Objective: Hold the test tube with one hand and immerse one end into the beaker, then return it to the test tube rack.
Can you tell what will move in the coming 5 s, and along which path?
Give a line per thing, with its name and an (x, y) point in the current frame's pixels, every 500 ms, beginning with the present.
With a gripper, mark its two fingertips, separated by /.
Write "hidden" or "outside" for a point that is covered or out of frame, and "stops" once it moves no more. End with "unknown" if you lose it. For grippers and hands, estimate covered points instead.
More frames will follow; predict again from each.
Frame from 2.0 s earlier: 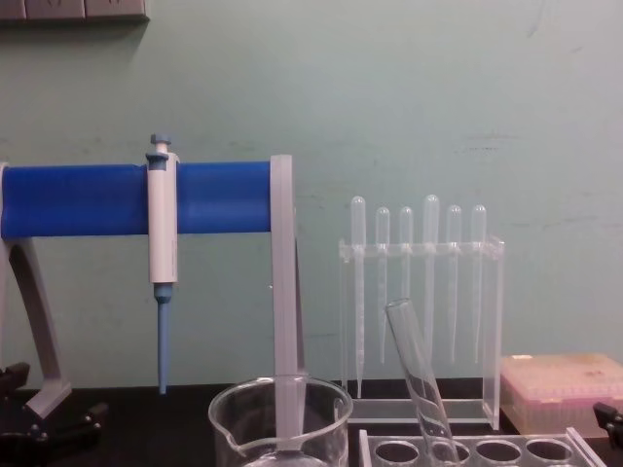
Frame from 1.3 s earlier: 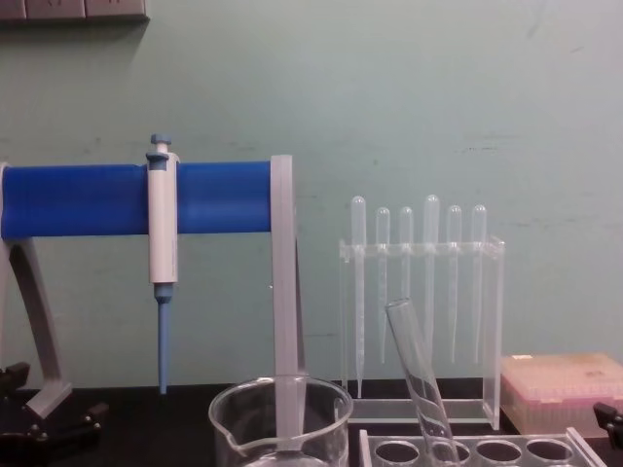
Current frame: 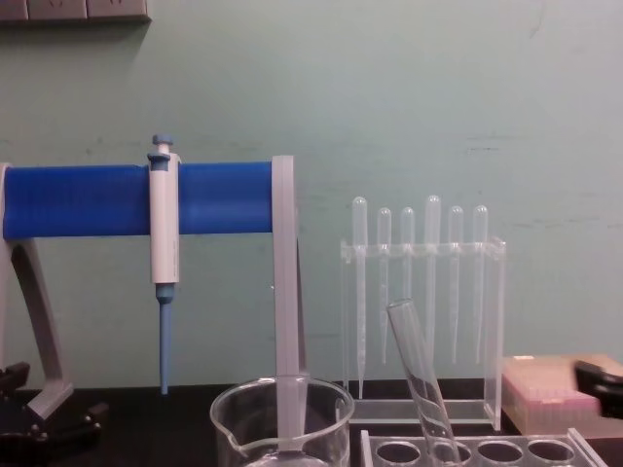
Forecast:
glass test tube: (436, 434) (436, 434) (436, 434) (441, 409) (447, 384) (455, 327) (458, 297) stops
robot's right gripper: (583, 377)/outside (415, 387)/(473, 330) (374, 418)/(424, 361) (379, 385)/(409, 356) (399, 357)/(412, 345) (429, 236)/(445, 229) stops

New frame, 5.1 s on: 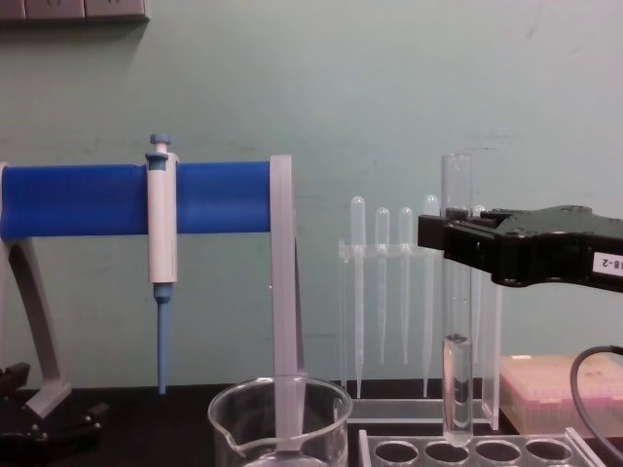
glass test tube: (458, 300) (458, 300) (458, 300) (458, 300) (458, 300) (395, 251) (297, 263) (277, 351) (283, 399) (284, 406) (284, 405)
robot's right gripper: (429, 233)/(445, 226) (429, 233)/(445, 226) (429, 233)/(445, 226) (429, 233)/(445, 226) (429, 233)/(445, 226) (382, 197)/(399, 190) (260, 184)/(278, 178) (247, 287)/(266, 278) (253, 336)/(271, 325) (254, 341)/(272, 331) (254, 341)/(272, 330)

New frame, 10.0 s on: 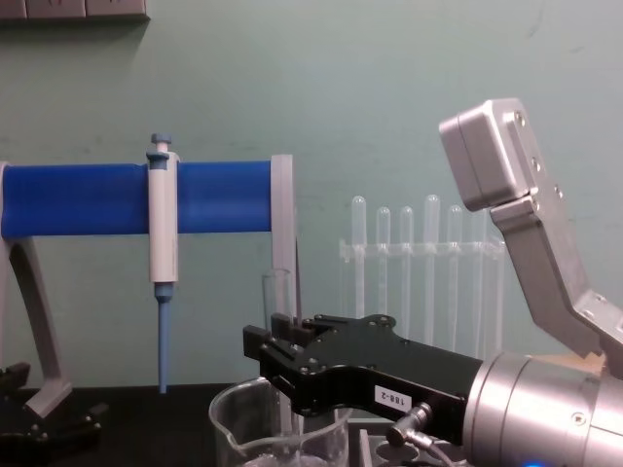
glass test tube: (284, 404) (284, 404) (284, 404) (284, 404) (284, 404) (284, 404) (284, 404) (284, 404) (284, 404) (284, 404) (285, 378)

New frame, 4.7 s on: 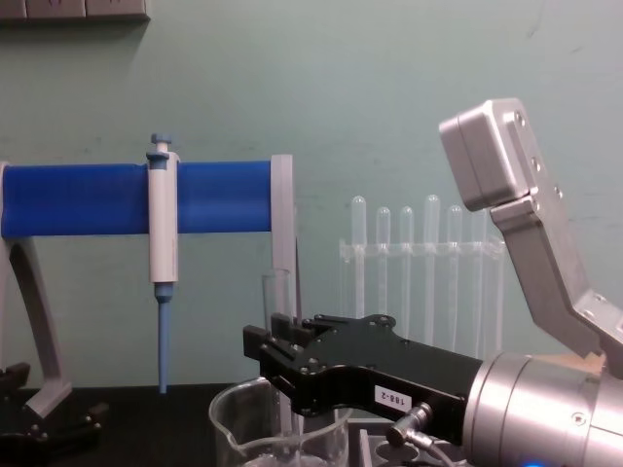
glass test tube: (284, 404) (285, 361) (294, 300) (353, 198) (443, 272) (463, 318) (459, 354) (453, 390) (448, 406) (443, 418) (438, 430)
robot's right gripper: (254, 340)/(273, 329) (254, 340)/(273, 329) (258, 220)/(278, 212) (327, 125)/(347, 120) (426, 211)/(445, 203) (434, 252)/(453, 244) (431, 291)/(449, 283) (425, 330)/(442, 321) (403, 353)/(420, 344) (407, 375)/(451, 349) (552, 380)/outside

